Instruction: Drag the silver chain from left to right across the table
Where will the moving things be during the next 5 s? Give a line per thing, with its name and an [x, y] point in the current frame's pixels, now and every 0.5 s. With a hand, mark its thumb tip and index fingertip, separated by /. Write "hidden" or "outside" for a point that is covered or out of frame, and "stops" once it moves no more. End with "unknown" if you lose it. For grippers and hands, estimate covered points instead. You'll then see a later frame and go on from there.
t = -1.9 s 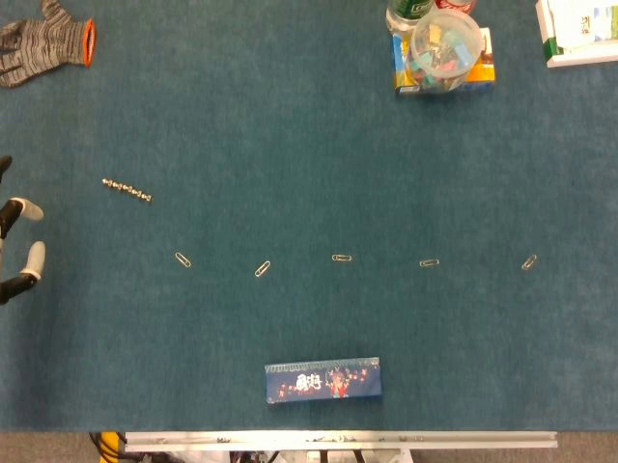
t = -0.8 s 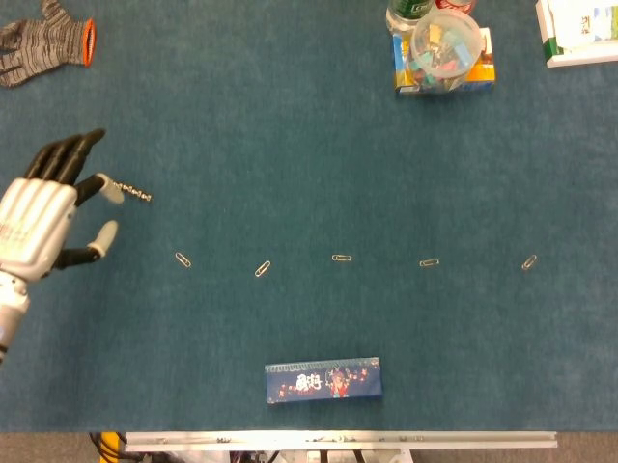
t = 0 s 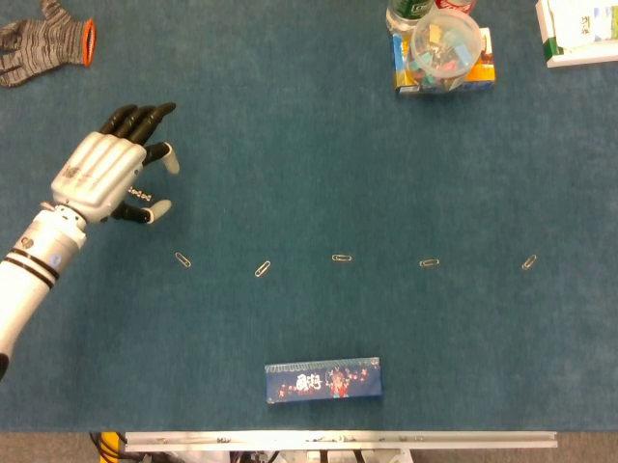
left robot hand: [168, 203]/[176, 171] [162, 201]/[170, 172] [152, 201]/[157, 175] [134, 201]/[140, 175] [126, 202]/[132, 177] [122, 196]/[127, 176] [120, 193]/[123, 177] [118, 193]/[119, 179] [118, 193]/[116, 182] stops

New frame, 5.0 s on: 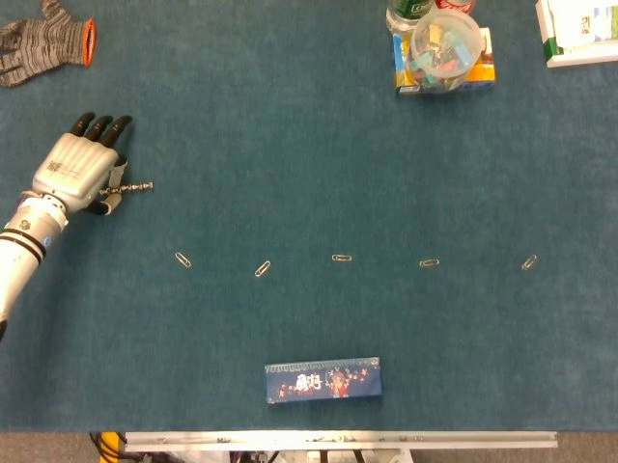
silver bead chain: [127, 188] [124, 187] [125, 188] [128, 205] [139, 239] [148, 257] [156, 260] [172, 251] [199, 216] [244, 178] [294, 175]
metal paper clip: [182, 259] [182, 259] [182, 259] [182, 259] [182, 259] [180, 259] [183, 259] [198, 250] [225, 214] [268, 178] [317, 178]
left robot hand: [118, 195]/[114, 185] [116, 194]/[111, 185] [115, 194]/[111, 185] [119, 212]/[114, 202] [129, 245]/[124, 236] [139, 264]/[134, 254] [148, 267]/[143, 258] [163, 258]/[158, 248] [190, 223]/[185, 213] [236, 185]/[230, 175] [287, 180]/[282, 171]

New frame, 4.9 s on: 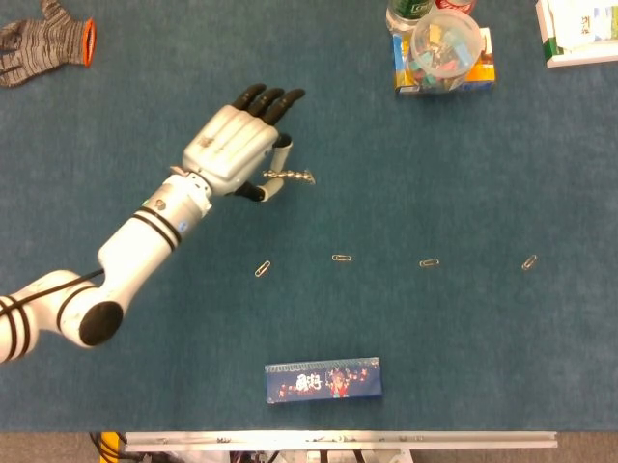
silver bead chain: [288, 175] [321, 175] [337, 181] [331, 188] stops
metal paper clip: [311, 177] [342, 178] [351, 192] [337, 213] stops
left robot hand: [280, 180]/[275, 171] [314, 180]/[309, 171] [326, 184]/[338, 143] [277, 191]/[312, 100] [171, 210]/[189, 120] [59, 249]/[53, 178] [27, 268]/[11, 213] [15, 273]/[2, 223] outside outside outside
right robot hand: outside outside outside outside outside outside outside [587, 188]/[572, 137] [538, 171]/[514, 135] [475, 164]/[441, 142] [430, 171]/[393, 153]

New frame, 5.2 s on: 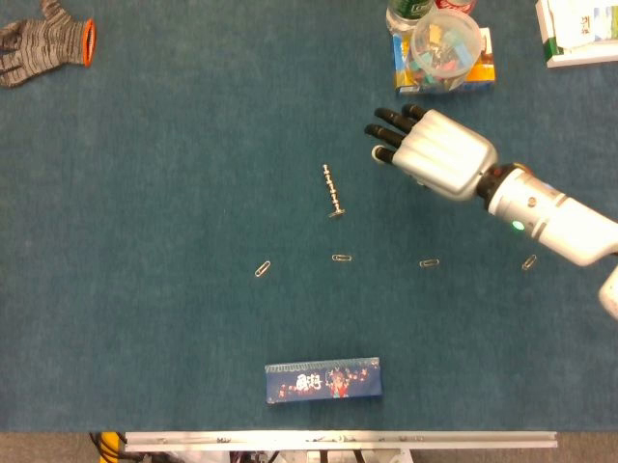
right robot hand: [412, 174]/[376, 157] [386, 168]/[351, 155] [370, 161]/[336, 150] [353, 168]/[320, 159] [342, 176]/[308, 170] [346, 169]/[311, 163] [344, 171]/[308, 162] [342, 173]/[305, 166] [342, 175]/[312, 170] [347, 173]/[332, 170] [342, 177]/[324, 175]

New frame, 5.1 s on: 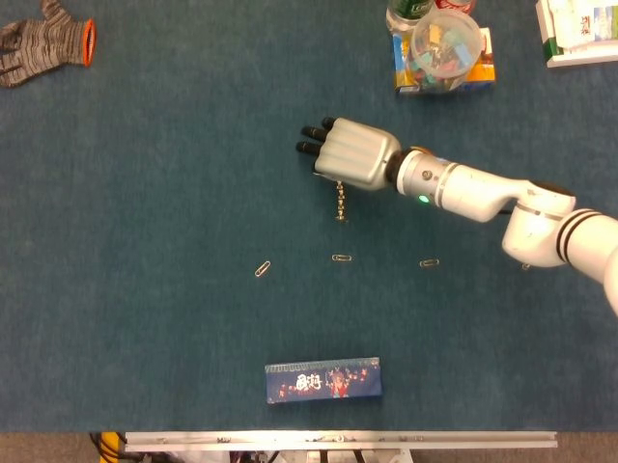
metal paper clip: [342, 220] [342, 220] [333, 219] [334, 219] [334, 219] [333, 219] [333, 219] [333, 219] [333, 219] [333, 219] [324, 207]
right robot hand: [341, 178]/[323, 176] [341, 178]/[322, 176] [343, 179]/[323, 176] [345, 177]/[326, 174] [344, 179]/[325, 176] [348, 178]/[329, 174] [347, 178]/[326, 172] [347, 180]/[326, 172] [359, 180]/[339, 175] [357, 181]/[337, 174] [352, 182]/[332, 174]

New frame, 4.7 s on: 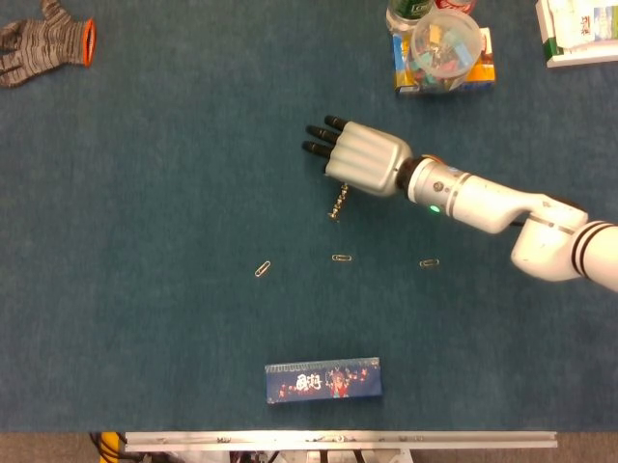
metal paper clip: [333, 219] [318, 198] [312, 192] stops
right robot hand: [351, 181]/[331, 174] [353, 183]/[333, 174] [357, 183]/[333, 174] [370, 179]/[344, 169] [384, 174]/[362, 161] [393, 170]/[373, 154] [384, 172]/[367, 158] [380, 191]/[351, 149] [372, 195]/[340, 150] [363, 197]/[330, 151] [356, 194]/[321, 149]

